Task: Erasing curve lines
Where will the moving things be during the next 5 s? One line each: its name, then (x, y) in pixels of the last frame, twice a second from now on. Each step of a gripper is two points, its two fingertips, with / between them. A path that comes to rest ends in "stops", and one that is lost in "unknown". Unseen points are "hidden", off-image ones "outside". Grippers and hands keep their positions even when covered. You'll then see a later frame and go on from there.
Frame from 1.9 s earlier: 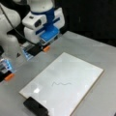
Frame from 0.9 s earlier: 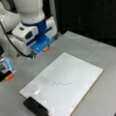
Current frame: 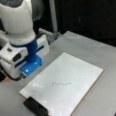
gripper: (25, 77)/(39, 65) (21, 91)/(36, 78) (23, 101)/(38, 87) (24, 103)/(39, 89) (22, 105)/(36, 91) (21, 105)/(35, 91) (22, 106)/(36, 92) (24, 107)/(37, 94) (27, 109)/(39, 95) (27, 110)/(40, 96) (26, 111)/(39, 98)

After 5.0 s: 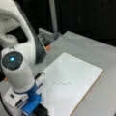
black whiteboard eraser: (36, 107) (36, 107) (36, 107) (36, 107) (36, 107) (37, 107) (38, 105) (41, 100) (44, 93) (45, 88) (45, 85)
gripper: (26, 111)/(39, 98) (26, 111)/(39, 98) (27, 111)/(39, 98) (29, 113)/(41, 99) (30, 112)/(40, 101) (31, 111)/(39, 103) (32, 110)/(39, 102) (35, 102)/(43, 94) (38, 92)/(46, 86) (39, 85)/(48, 81) (38, 82)/(47, 78)

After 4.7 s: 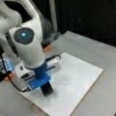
black whiteboard eraser: (45, 86) (44, 84) (45, 85) (46, 86) (48, 86) (50, 86) (51, 86) (51, 87) (54, 86) (57, 85) (61, 85)
gripper: (39, 84)/(48, 80) (39, 82)/(47, 78) (41, 83)/(49, 79) (41, 84)/(49, 80) (43, 84)/(52, 81) (46, 84)/(54, 80) (46, 85)/(54, 81) (47, 85)/(55, 81) (49, 84)/(57, 81) (53, 84)/(61, 80) (56, 83)/(64, 79)

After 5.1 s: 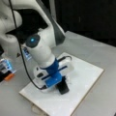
black whiteboard eraser: (61, 85) (64, 84) (67, 84) (70, 83) (74, 82) (76, 81) (74, 81) (70, 81) (65, 82) (57, 86) (50, 91)
gripper: (57, 83)/(65, 79) (59, 83)/(67, 79) (62, 83)/(70, 78) (66, 82)/(73, 78) (69, 82)/(77, 77) (72, 80)/(79, 75) (72, 80)/(79, 76) (63, 78)/(71, 74) (60, 80)/(68, 76) (50, 86)/(59, 81) (43, 91)/(51, 85)

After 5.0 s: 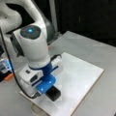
black whiteboard eraser: (50, 91) (41, 98) (38, 100) (38, 101) (38, 102) (38, 102) (38, 102) (39, 104) (38, 106) (38, 107) (37, 107)
gripper: (43, 91)/(51, 85) (34, 99)/(42, 91) (30, 102)/(37, 94) (30, 103)/(38, 95) (31, 104)/(38, 96) (31, 104)/(38, 96) (31, 104)/(38, 96) (32, 106)/(39, 98) (32, 110)/(39, 101) (31, 110)/(39, 102) (31, 110)/(38, 101)

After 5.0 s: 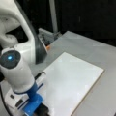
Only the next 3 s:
gripper: (31, 110)/(38, 101) (31, 110)/(39, 101) (31, 109)/(39, 101) (30, 111)/(40, 101) (29, 112)/(41, 99) (27, 101)/(41, 89) (31, 84)/(45, 72)

